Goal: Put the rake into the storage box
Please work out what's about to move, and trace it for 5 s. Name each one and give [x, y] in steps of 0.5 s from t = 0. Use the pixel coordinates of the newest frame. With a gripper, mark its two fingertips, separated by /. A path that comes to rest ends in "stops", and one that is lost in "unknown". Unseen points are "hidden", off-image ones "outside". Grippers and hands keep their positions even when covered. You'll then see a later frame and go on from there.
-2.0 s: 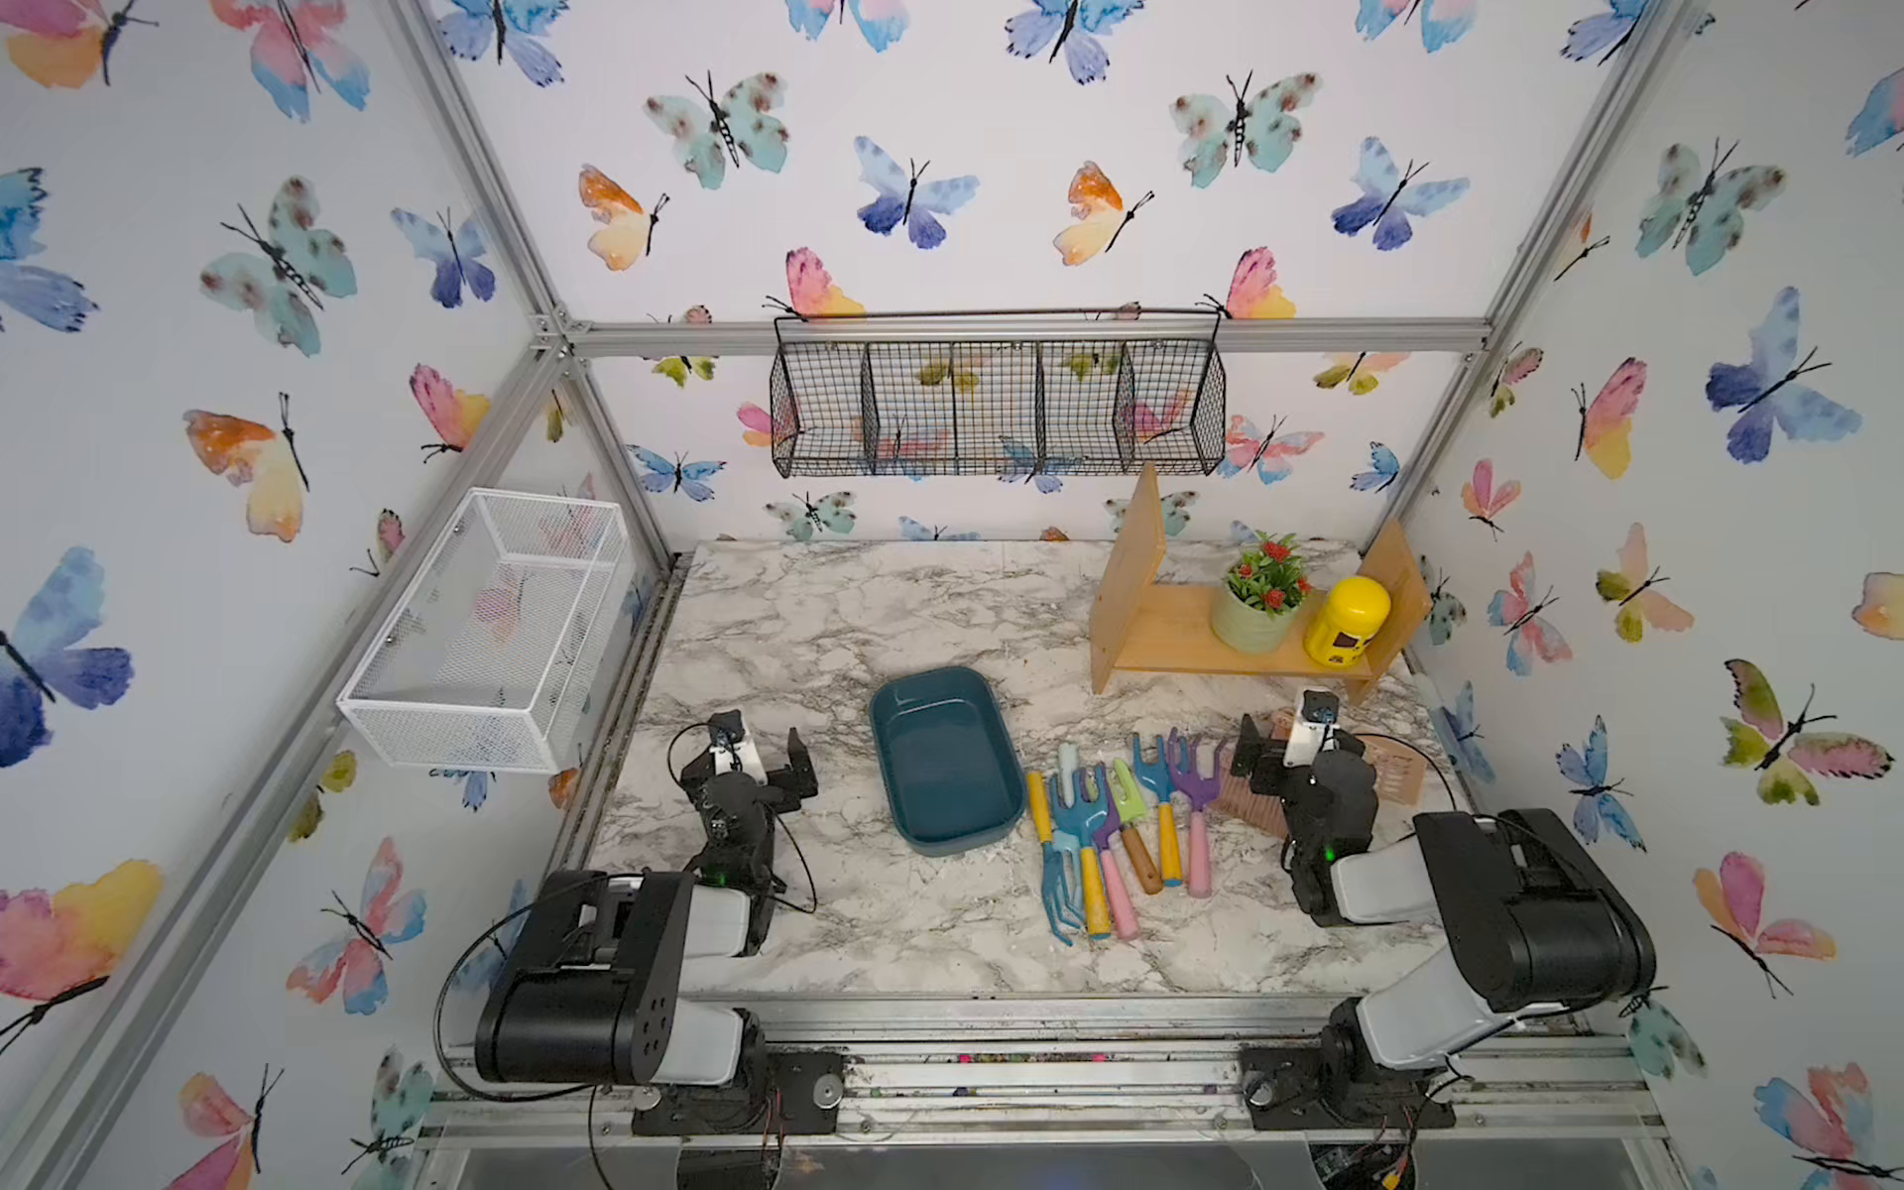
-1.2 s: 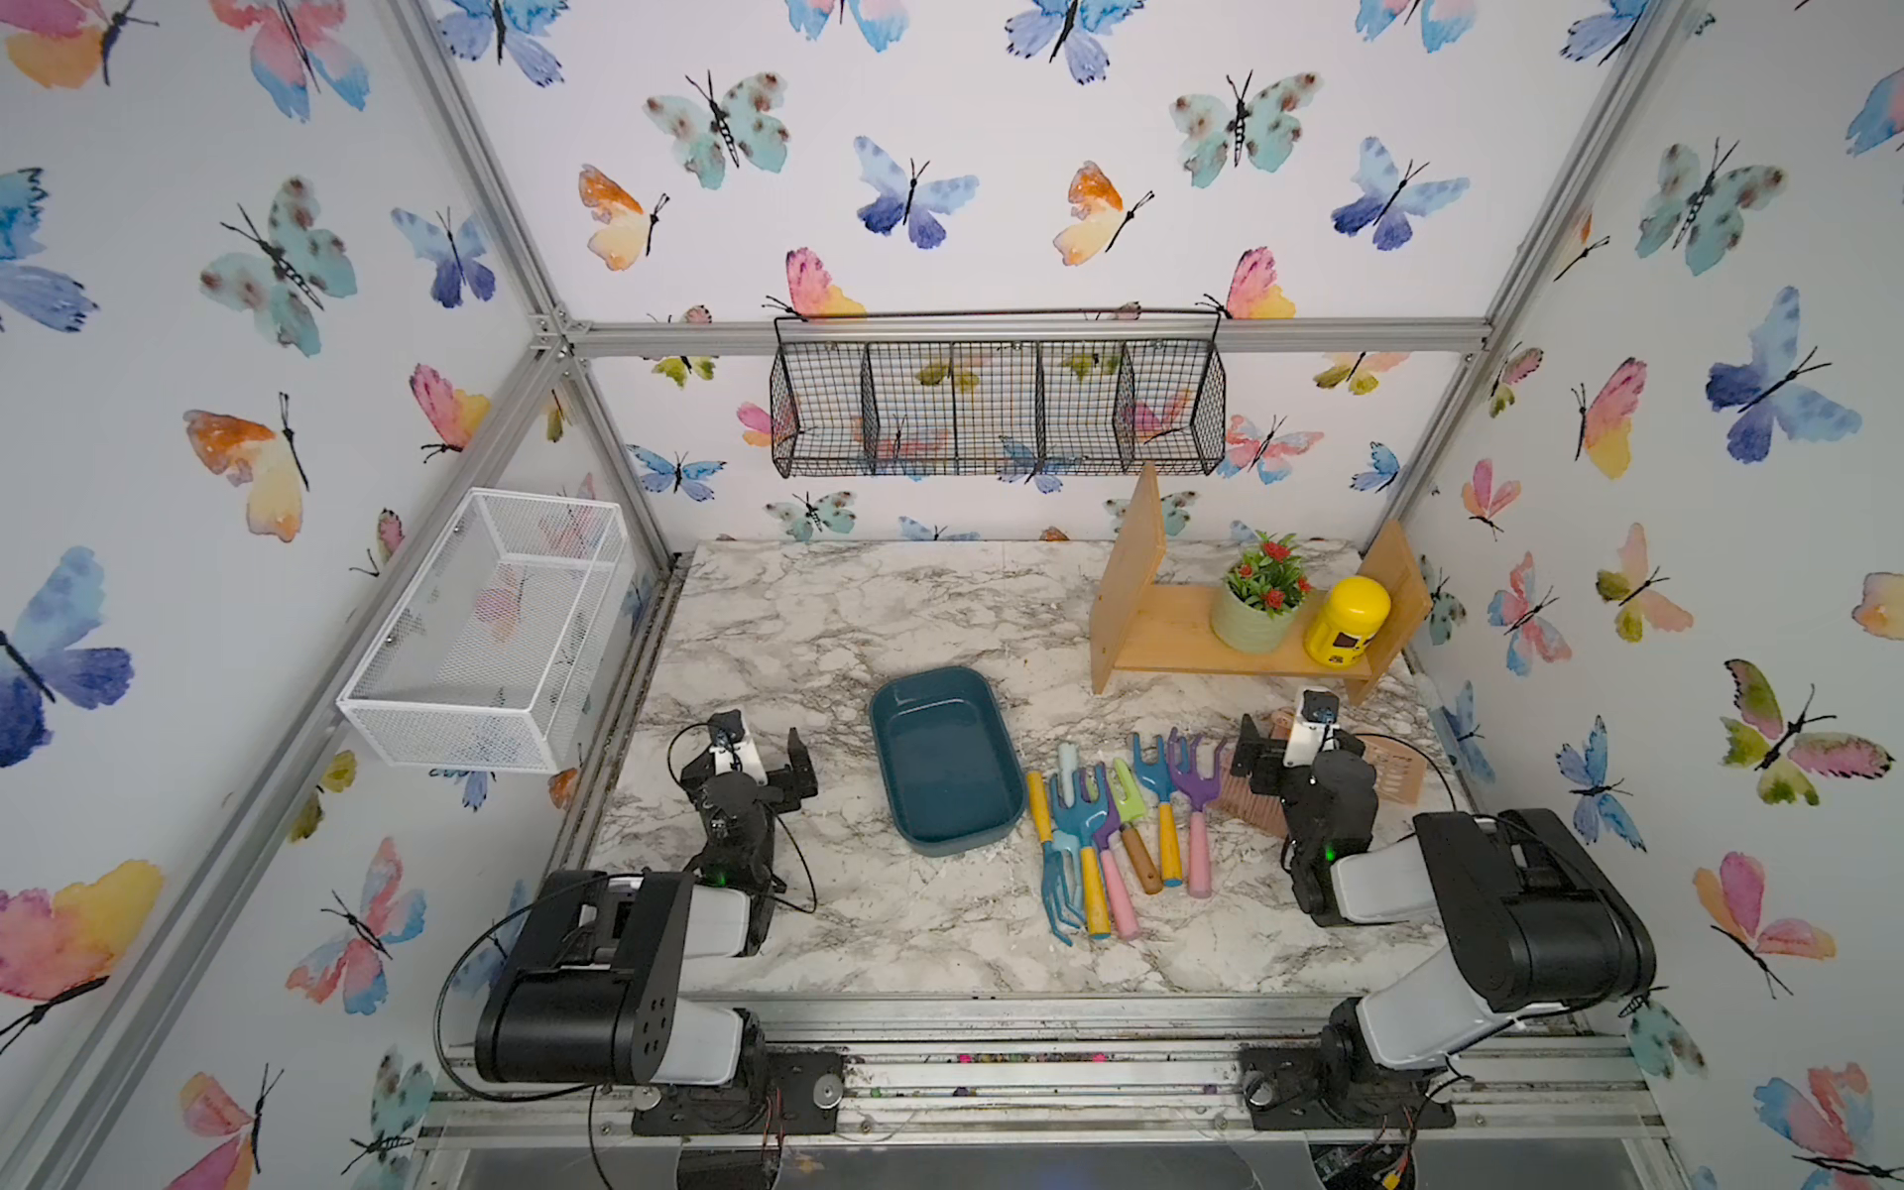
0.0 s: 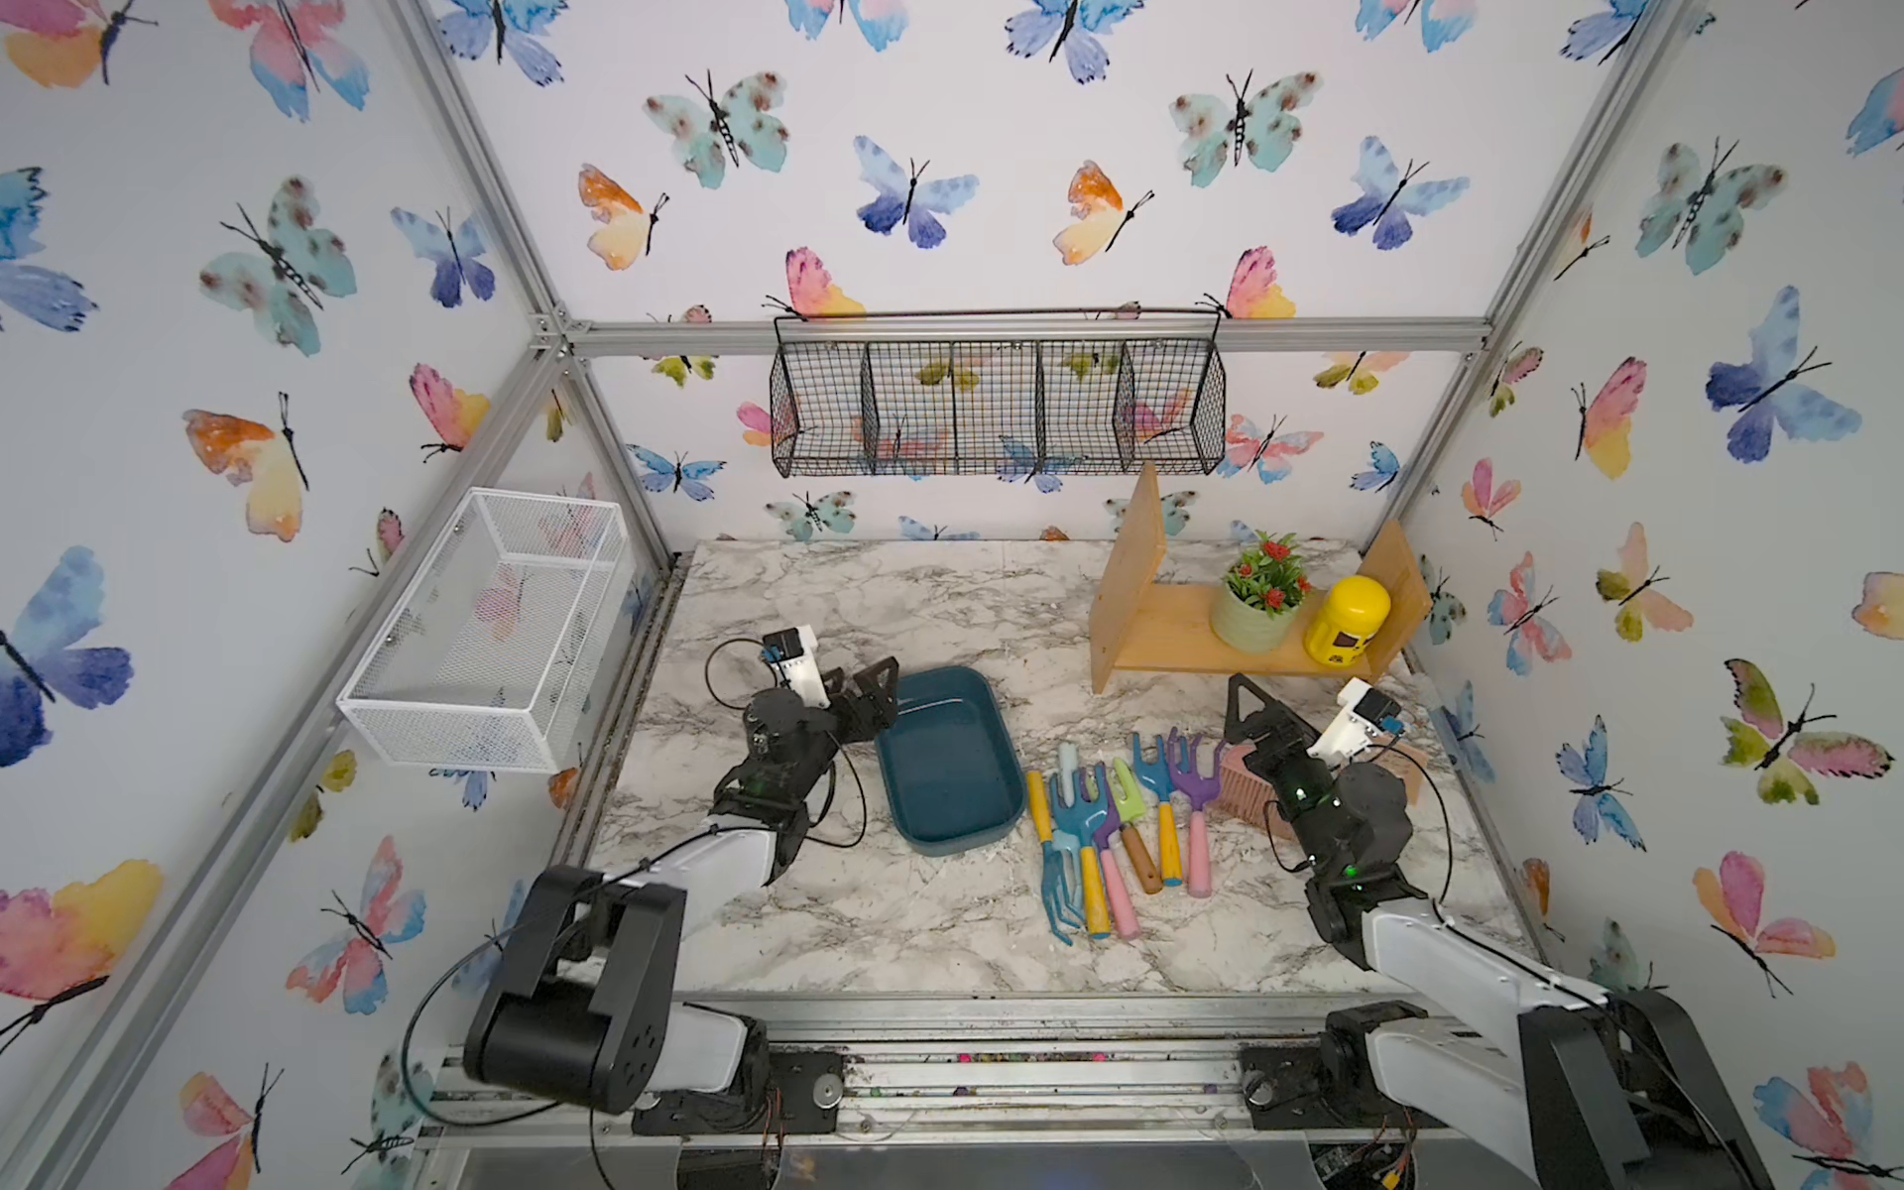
blue rake with yellow handle: [1086, 851] [1086, 851] [1086, 851] [1086, 851] [1083, 851] [1080, 854] [1080, 854] [1082, 827] [1075, 802] [1068, 786] [1049, 777]
blue fork with yellow handle: [1050, 857] [1050, 857] [1050, 857] [1049, 859] [1042, 876] [1033, 883] stops
robot's left gripper: [845, 671]/[896, 661] [855, 691]/[925, 666] [815, 745]/[887, 718] [818, 767]/[889, 741] [823, 766]/[895, 742] [824, 766]/[896, 741] [829, 763]/[903, 738] [845, 762]/[920, 743] [942, 755]/[1016, 756] [953, 744]/[1025, 750] [1001, 752]/[1059, 766]
robot's right gripper: [1244, 677]/[1276, 703] [1134, 673]/[1191, 688] [1146, 674]/[1196, 686] [1042, 764]/[1089, 762] [1053, 861]/[1093, 854] [1043, 878]/[1081, 866] [1055, 869]/[1093, 859] [1076, 857]/[1091, 853] [1067, 829]/[1082, 824] [1062, 816]/[1077, 811] [1036, 809]/[1051, 803]

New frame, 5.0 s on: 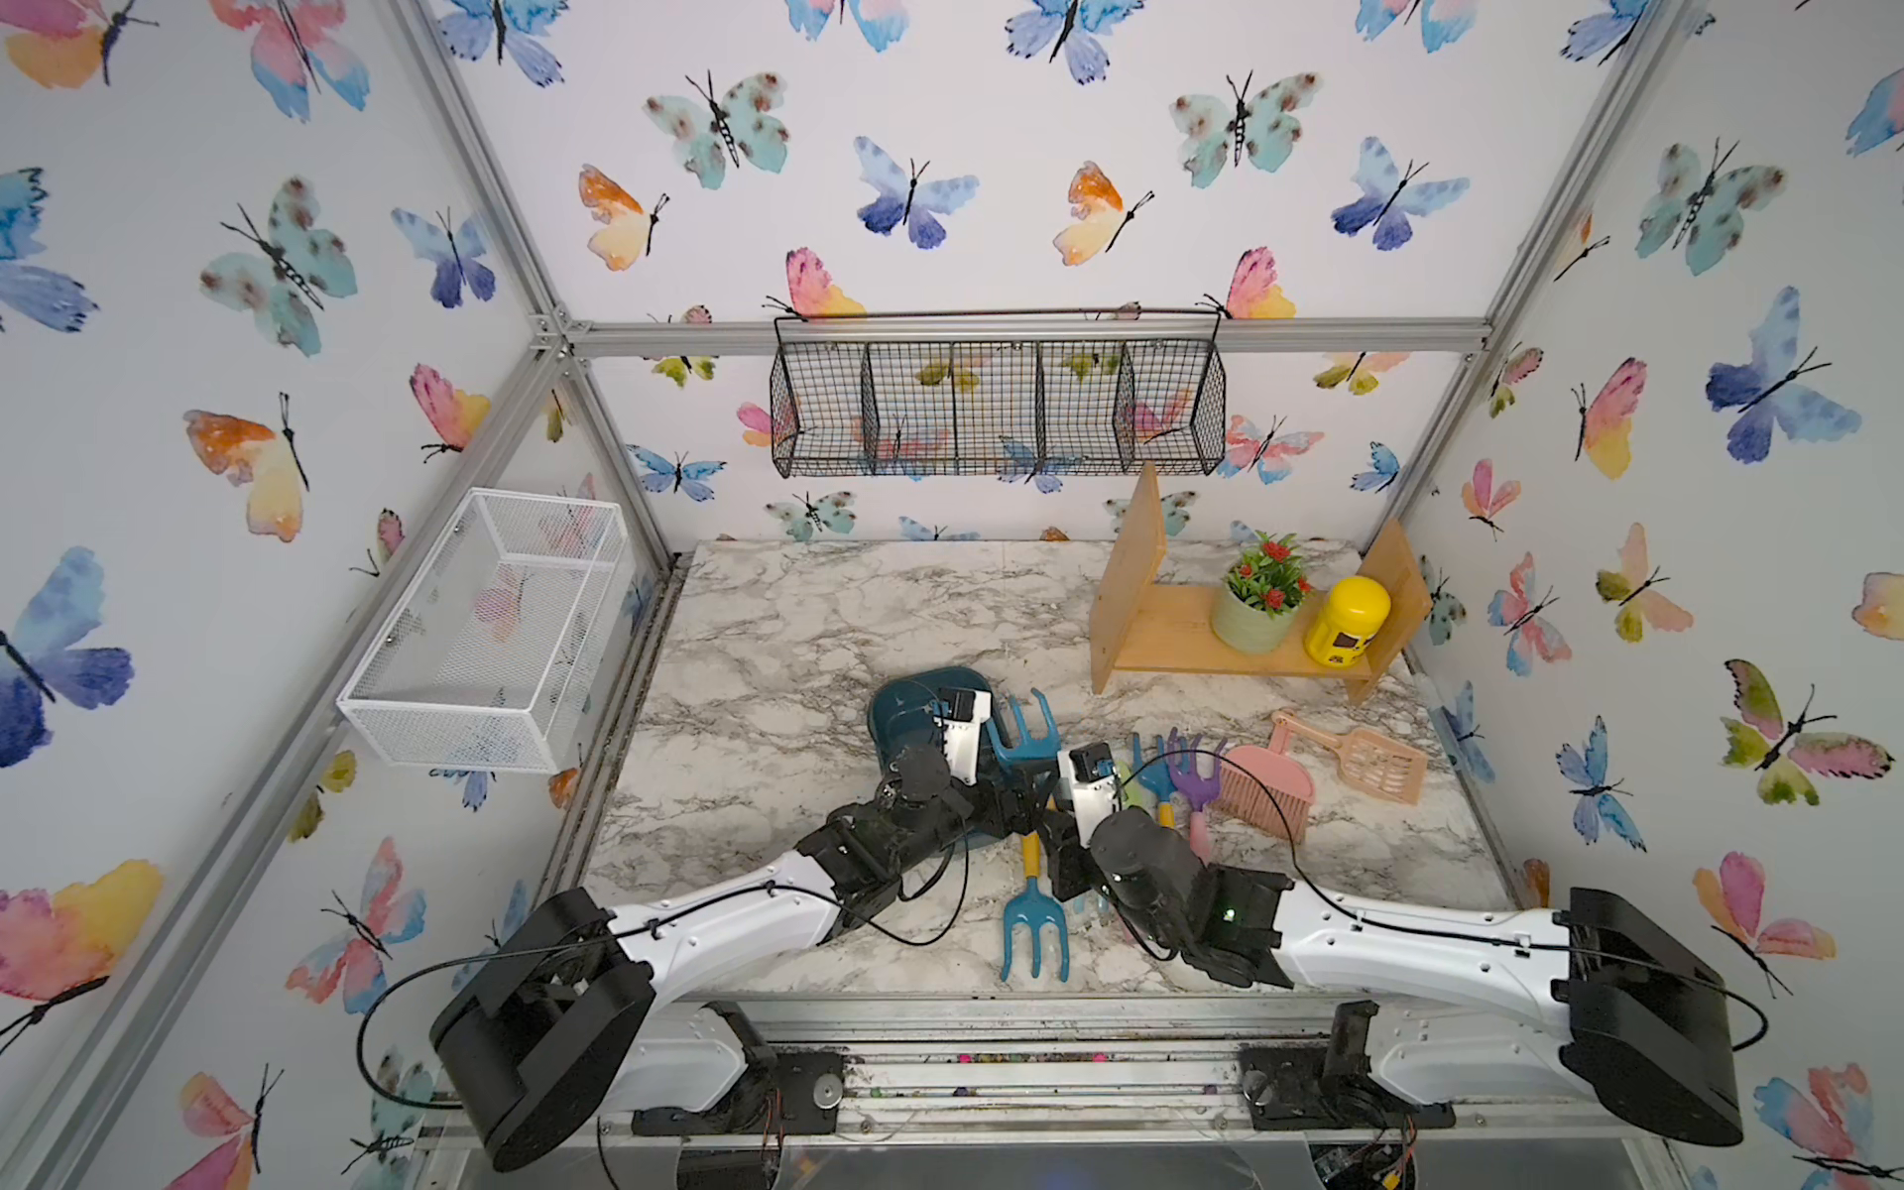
blue rake with yellow handle: [1047, 776] [1037, 774] [972, 731] [954, 744] [963, 760] [962, 762] [950, 766] stops
robot's left gripper: [1003, 752]/[1058, 766] [1038, 761]/[1041, 762] [947, 696]/[952, 695] [950, 722]/[954, 720] [968, 735]/[973, 734] [952, 750]/[990, 739] [927, 726]/[967, 713] stops
robot's right gripper: [1034, 811]/[1049, 805] [1025, 817]/[1039, 810] [1029, 810]/[1092, 790] [1040, 810]/[1105, 792] [1052, 806]/[1121, 796] [1073, 817]/[1133, 816] [1093, 831]/[1144, 835] [1100, 858]/[1143, 861] [1094, 859]/[1146, 861] [1088, 874]/[1126, 872] [1097, 888]/[1133, 884]

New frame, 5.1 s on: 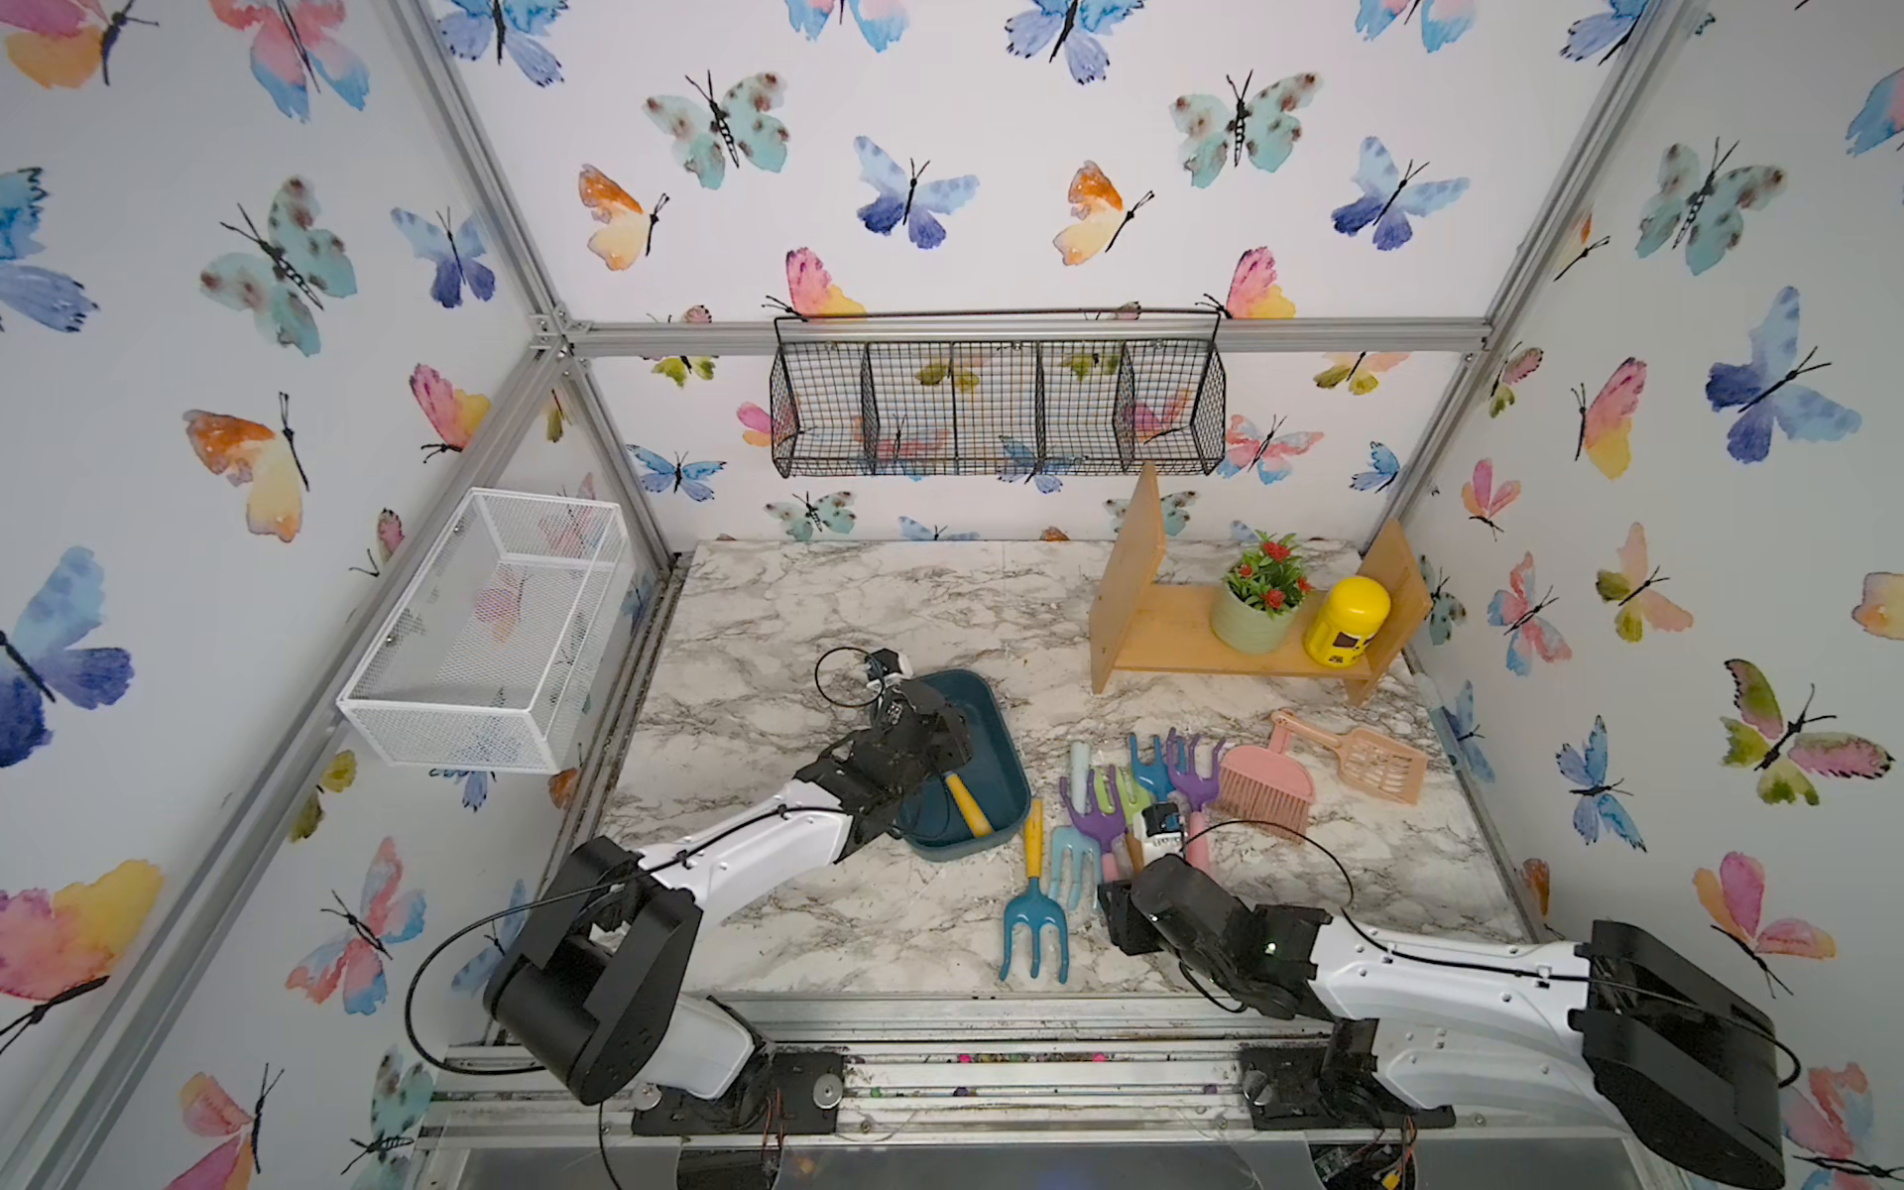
purple rake with pink handle: [1110, 854] [1110, 854] [1108, 838] [1107, 821] [1086, 783] [1073, 773] [1059, 767] [1000, 748] [971, 744] [970, 755] [970, 765]
robot's left gripper: [926, 731]/[965, 718] [926, 732]/[965, 718] [927, 735]/[967, 721] [986, 727]/[1022, 721] [1018, 740]/[1051, 737] [1029, 737]/[1056, 734] [1059, 736]/[1062, 735] [995, 723]/[998, 723] [950, 711]/[954, 710] [956, 732]/[961, 729] [940, 756]/[969, 737]
robot's right gripper: [1097, 889]/[1132, 885] [1105, 899]/[1130, 896] [1101, 888]/[1119, 887] [1104, 868]/[1121, 866] [1080, 821]/[1098, 818] [1064, 825]/[1082, 821] [1059, 828]/[1076, 823] [1052, 815]/[1102, 804] stops

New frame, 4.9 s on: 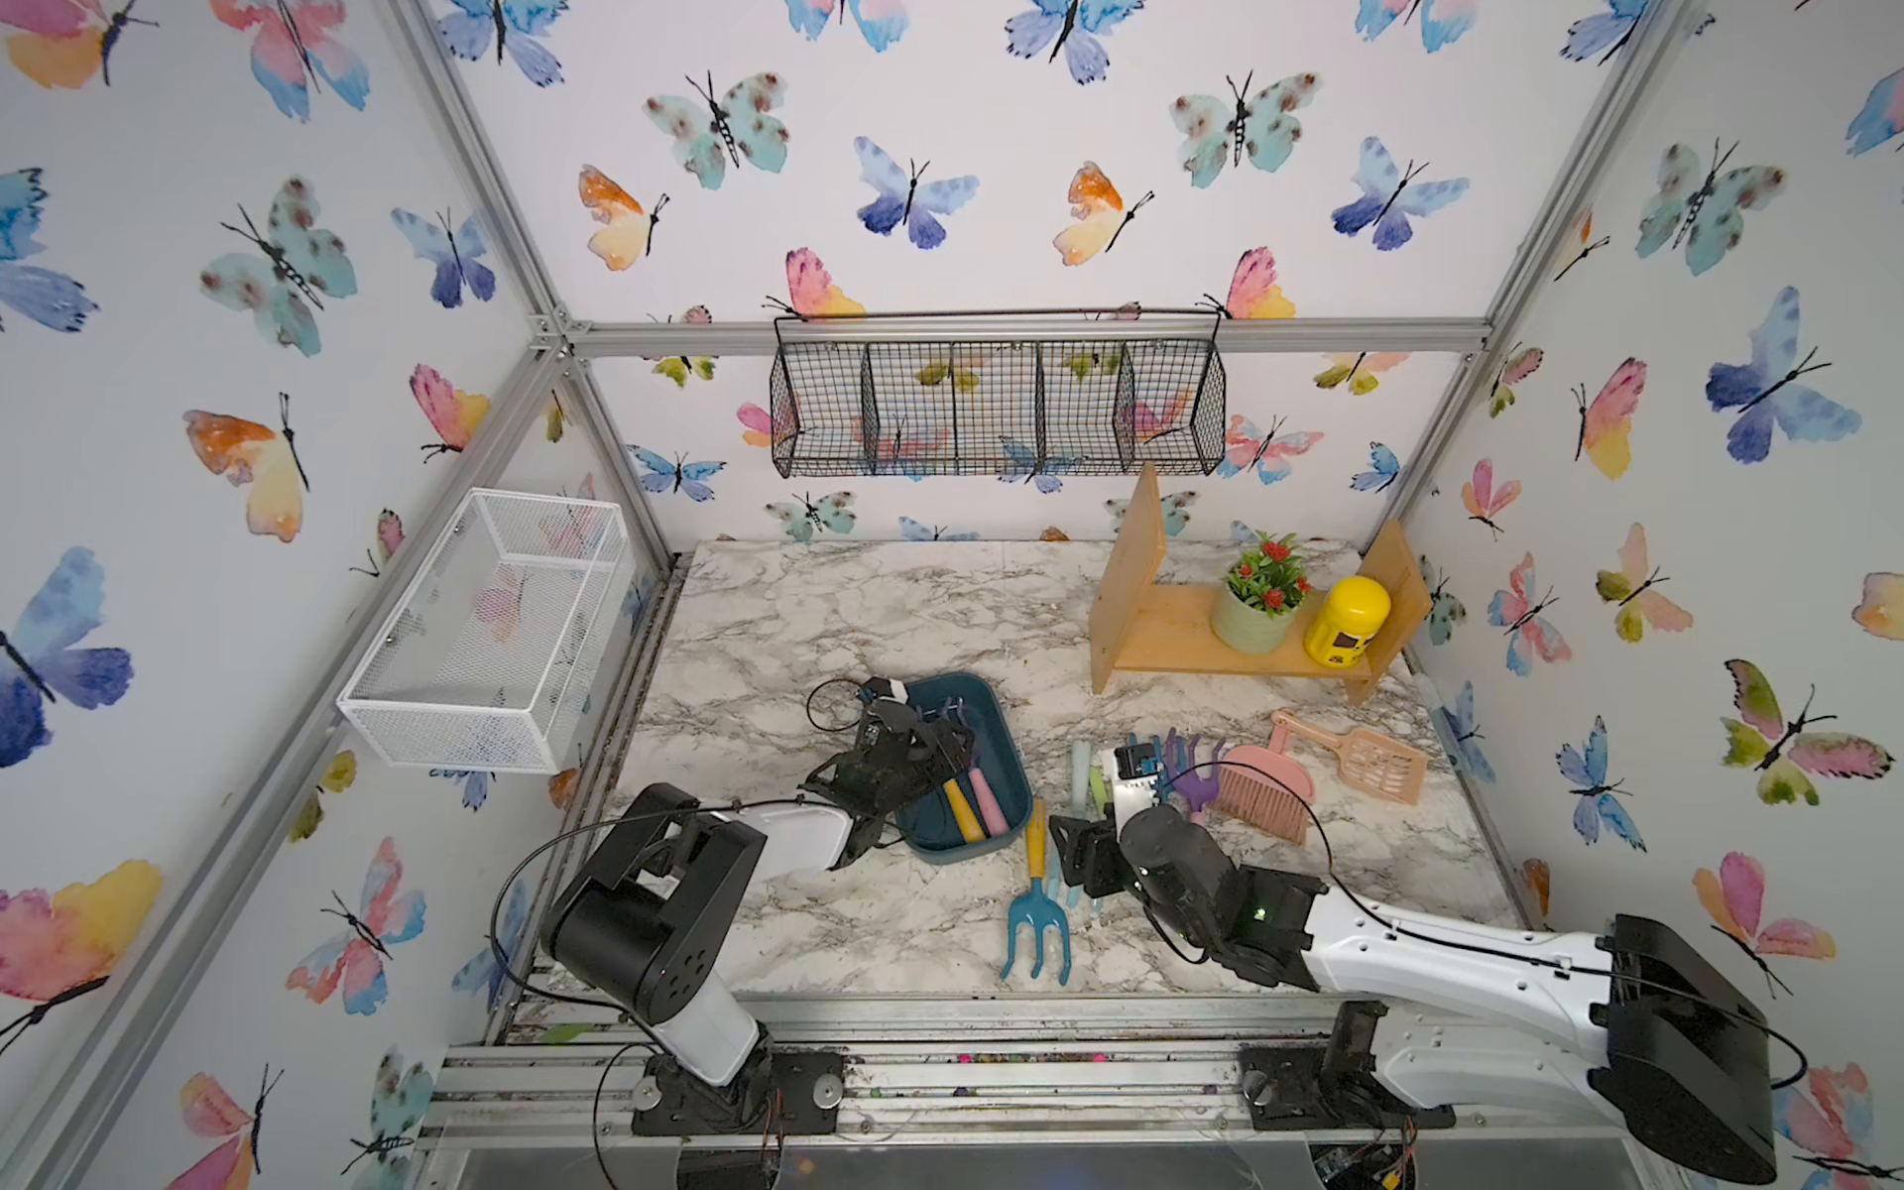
green rake with wooden handle: [1131, 830] [1131, 830] [1131, 830] [1130, 830] [1128, 830] [1125, 825] [1117, 814] [1081, 806] [1066, 782] [1059, 768] [988, 750]
robot's left gripper: [944, 753]/[972, 735] [908, 731]/[941, 712] [909, 740]/[943, 723] [909, 742]/[945, 726] [909, 743]/[944, 727] [910, 739]/[946, 724] [966, 730]/[1000, 722] [1013, 736]/[1046, 733] [1016, 741]/[1048, 738] [1058, 734]/[1060, 734] [981, 716]/[984, 715]
robot's right gripper: [1053, 820]/[1104, 809] [1109, 809]/[1168, 815] [1113, 812]/[1160, 818] [1083, 823]/[1130, 823] [1097, 828]/[1139, 830] [1118, 840]/[1134, 842] [1101, 824]/[1117, 824] [1071, 824]/[1085, 821] [1053, 803]/[1067, 800] [1050, 793]/[1068, 789] [1066, 786]/[1096, 782]

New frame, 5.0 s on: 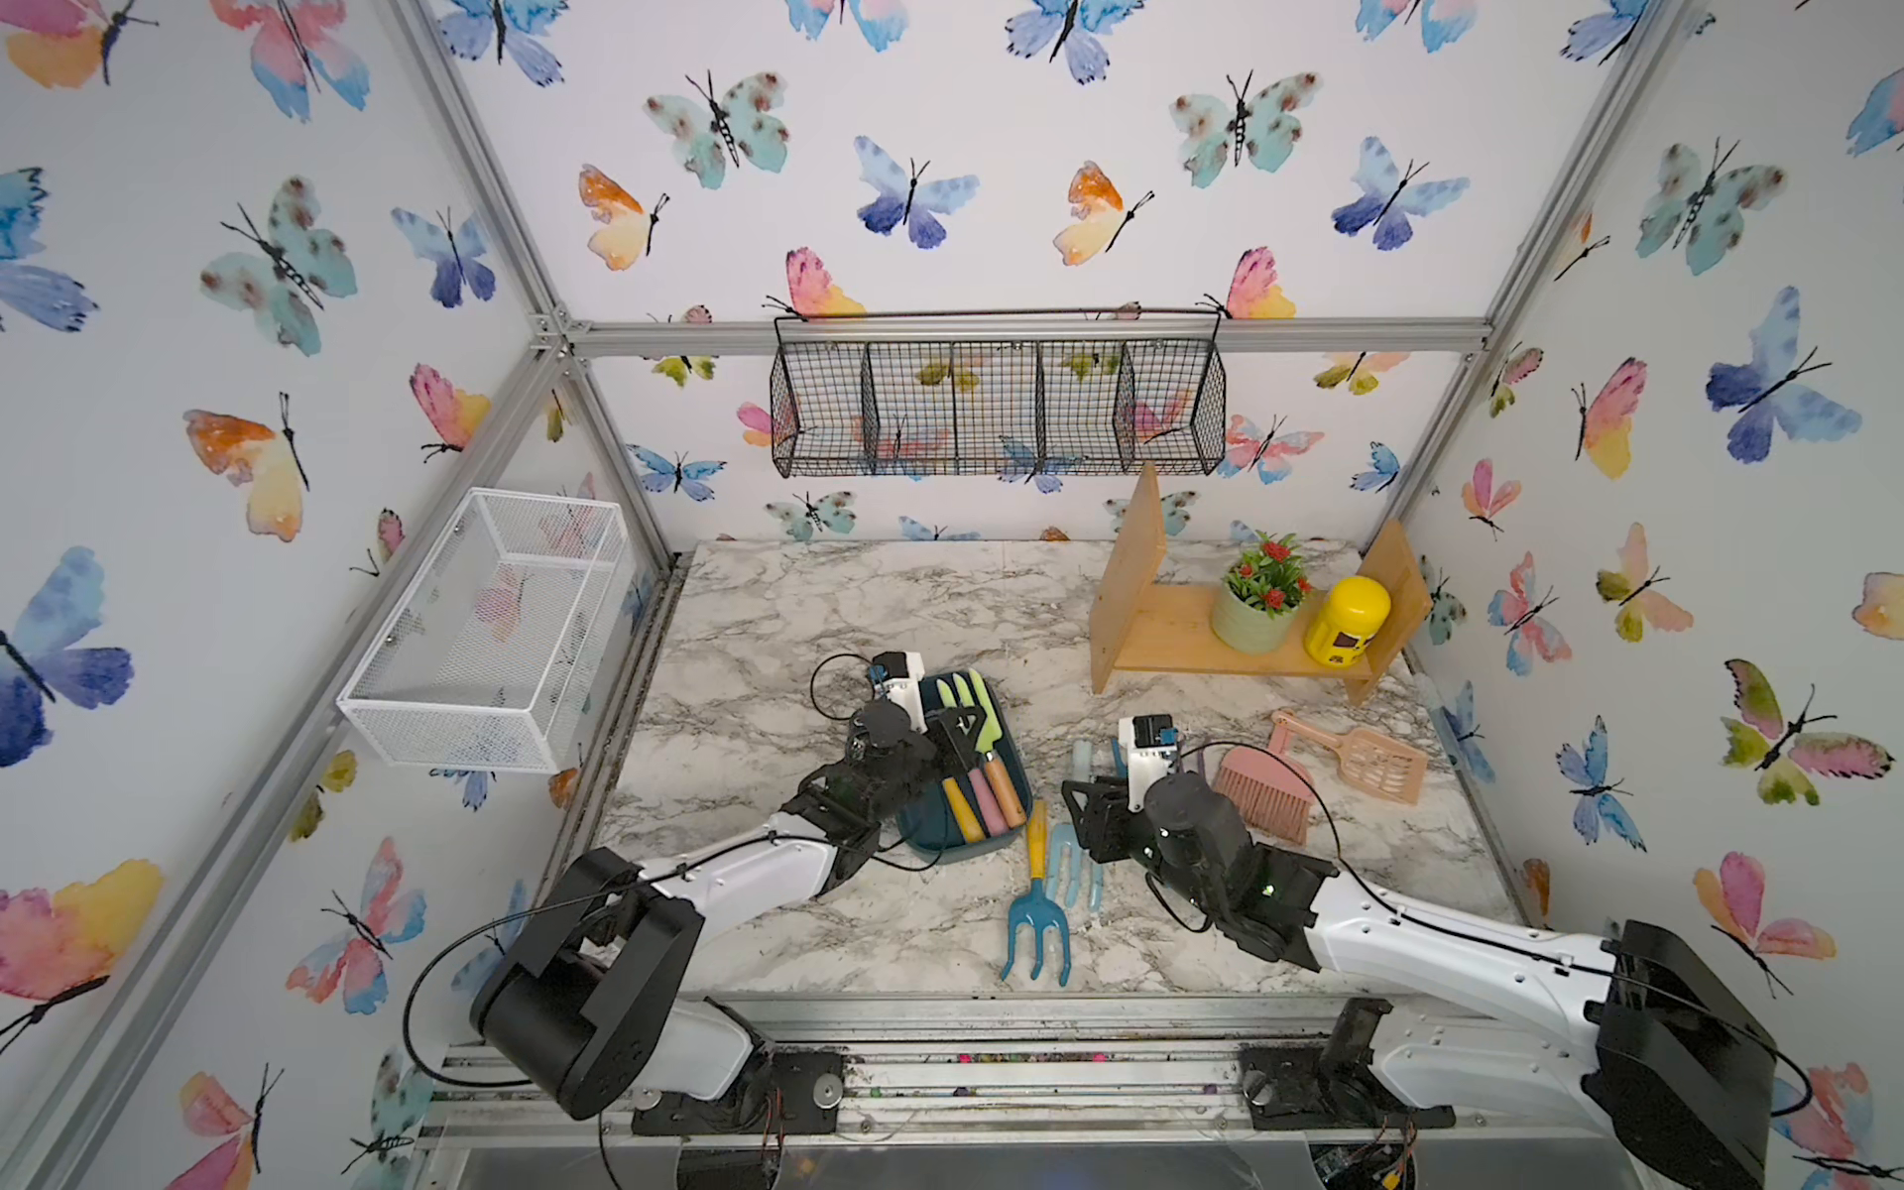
blue rake with yellow handle: [1160, 806] [1160, 806] [1160, 806] [1156, 806] [1146, 807] [1131, 809] [1095, 791] [1077, 791] [1041, 779] [1004, 787] [959, 762]
robot's left gripper: [981, 716]/[984, 715] [956, 727]/[960, 726] [966, 745]/[990, 733] [913, 727]/[949, 708] [902, 738]/[942, 720] [929, 728]/[971, 715] [976, 734]/[1039, 732] [987, 738]/[1048, 740] [1010, 744]/[1051, 745] [1034, 740]/[1039, 740] [948, 712]/[952, 711]
robot's right gripper: [1066, 786]/[1096, 782] [1069, 789]/[1100, 785] [1070, 789]/[1101, 785] [1113, 797]/[1150, 804] [1134, 823]/[1173, 834] [1119, 824]/[1134, 827] [1090, 819]/[1104, 818] [1069, 822]/[1081, 820] [1040, 817]/[1052, 812] [1038, 818]/[1060, 810] [1047, 811]/[1072, 804]

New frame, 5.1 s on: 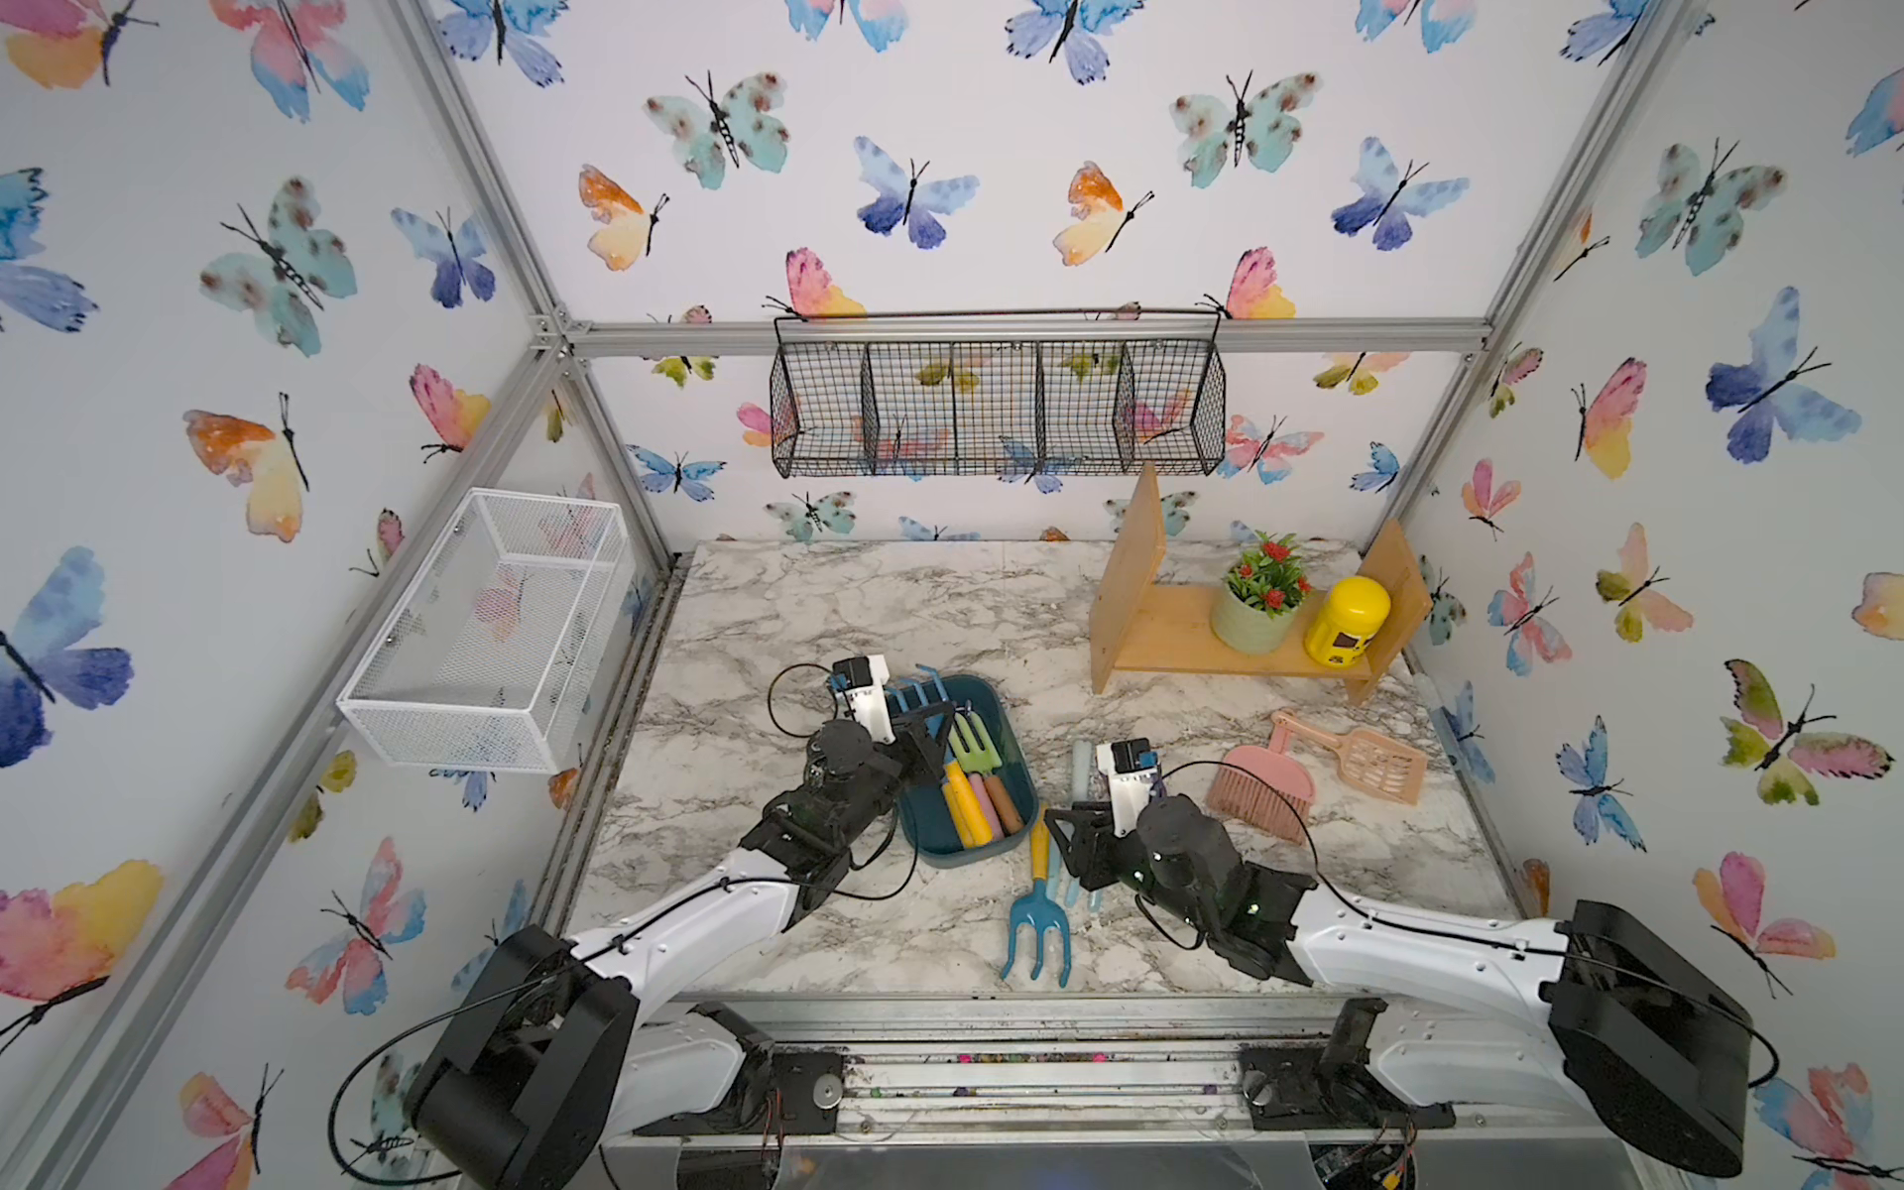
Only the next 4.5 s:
purple rake with pink handle: hidden hidden hidden [1160, 815] [1160, 815] [1157, 818] [1148, 815] [1130, 808] [1094, 808] [1061, 789]
robot's left gripper: [946, 708]/[951, 707] [944, 717]/[950, 716] [941, 730]/[966, 725] [913, 727]/[955, 715] [894, 725]/[937, 709] [895, 726]/[938, 711] [895, 727]/[941, 711] [938, 725]/[994, 716] [959, 730]/[1012, 725] [993, 738]/[1045, 736]
robot's right gripper: [1047, 814]/[1071, 807] [1047, 813]/[1071, 806] [1048, 812]/[1073, 806] [1075, 811]/[1108, 809] [1118, 819]/[1158, 826] [1134, 832]/[1175, 842] [1129, 829]/[1142, 832] [1123, 838]/[1135, 839] [1088, 836]/[1098, 835] [1058, 811]/[1068, 809]

